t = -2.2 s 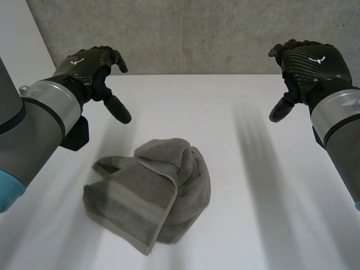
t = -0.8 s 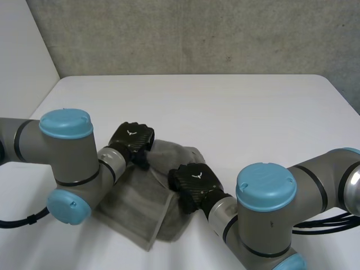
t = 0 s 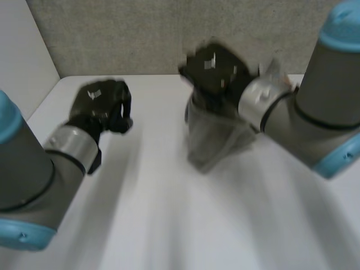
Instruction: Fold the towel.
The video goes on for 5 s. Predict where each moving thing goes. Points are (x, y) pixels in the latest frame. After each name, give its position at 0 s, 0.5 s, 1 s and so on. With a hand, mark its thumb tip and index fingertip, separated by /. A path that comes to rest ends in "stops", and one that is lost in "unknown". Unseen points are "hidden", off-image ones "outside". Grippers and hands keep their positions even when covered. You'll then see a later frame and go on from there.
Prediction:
gray towel: (224, 125) (231, 169) (231, 169) (231, 169) (223, 162) (210, 151) (194, 145) (166, 165) (160, 194) (154, 195) (137, 132)
left hand: (129, 124)/(126, 116) (137, 152)/(136, 132) (165, 177)/(165, 154) (193, 201)/(195, 176) (193, 186)/(195, 163) (173, 145)/(176, 127) (158, 121)/(161, 107) (159, 170)/(163, 155) (141, 221)/(150, 194) (127, 208)/(135, 183) (89, 55)/(94, 39)
right hand: (197, 98)/(184, 79) (220, 181)/(196, 139) (234, 184)/(214, 147) (249, 187)/(232, 156) (258, 167)/(244, 141) (262, 133)/(251, 110) (264, 112)/(256, 92) (254, 147)/(246, 127) (220, 163)/(193, 129) (186, 155)/(169, 140) (194, 72)/(180, 35)

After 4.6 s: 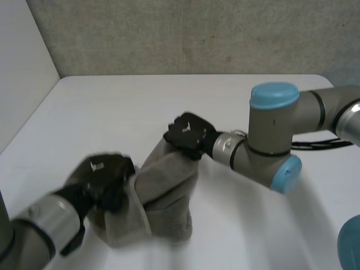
gray towel: (152, 195) (134, 116) (134, 139) (132, 157) (127, 159) (124, 138) (181, 127) (186, 140) (192, 153) (200, 166) (212, 175)
left hand: (124, 203)/(132, 179) (80, 18)/(85, 5) (76, 92)/(81, 74) (63, 150)/(68, 130) (58, 145)/(62, 127) (53, 113)/(55, 98) (64, 92)/(61, 76) (84, 126)/(83, 110) (103, 159)/(105, 143) (113, 175)/(116, 159) (108, 167)/(111, 150)
right hand: (181, 153)/(166, 142) (197, 51)/(184, 8) (188, 112)/(175, 82) (183, 168)/(161, 134) (163, 158)/(147, 140) (177, 120)/(166, 104) (286, 38)/(273, 29) (277, 103)/(264, 93) (268, 167)/(255, 157) (280, 216)/(253, 194) (307, 228)/(253, 182)

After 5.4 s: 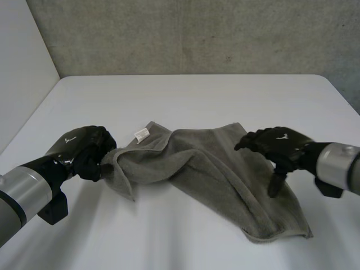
gray towel: (213, 176) (213, 180) (211, 187) (207, 197) (207, 197) (207, 198) (205, 201) (198, 207) (192, 209) (192, 209) (194, 202)
left hand: (110, 169)/(114, 153) (108, 169)/(112, 153) (105, 170)/(109, 155) (105, 173)/(109, 157) (105, 173)/(108, 158) (106, 176)/(110, 160) (107, 177)/(111, 162) (102, 175)/(106, 160) (95, 173)/(98, 158) (97, 175)/(100, 160) (94, 161)/(96, 146)
right hand: (272, 195)/(236, 148) (243, 193)/(221, 159) (233, 196)/(219, 180) (253, 201)/(220, 160) (250, 170)/(232, 135) (249, 174)/(235, 151) (249, 191)/(237, 179) (251, 219)/(226, 195) (253, 213)/(216, 175) (240, 201)/(215, 168) (223, 186)/(209, 168)

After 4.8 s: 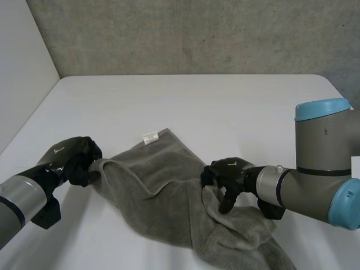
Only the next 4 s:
gray towel: (192, 209) (196, 192) (194, 199) (193, 200) (187, 183) (177, 154) (172, 143) (172, 153) (172, 153)
left hand: (98, 176)/(101, 161) (88, 139)/(90, 124) (95, 149)/(98, 134) (100, 151)/(103, 137) (100, 150)/(103, 137) (99, 149)/(102, 137) (100, 166)/(107, 143) (99, 193)/(112, 156) (94, 197)/(105, 164)
right hand: (223, 211)/(204, 184) (223, 147)/(217, 143) (230, 184)/(212, 156) (227, 186)/(212, 163) (228, 173)/(218, 160) (235, 164)/(226, 151) (246, 170)/(238, 155) (259, 186)/(251, 169) (261, 187)/(254, 169)

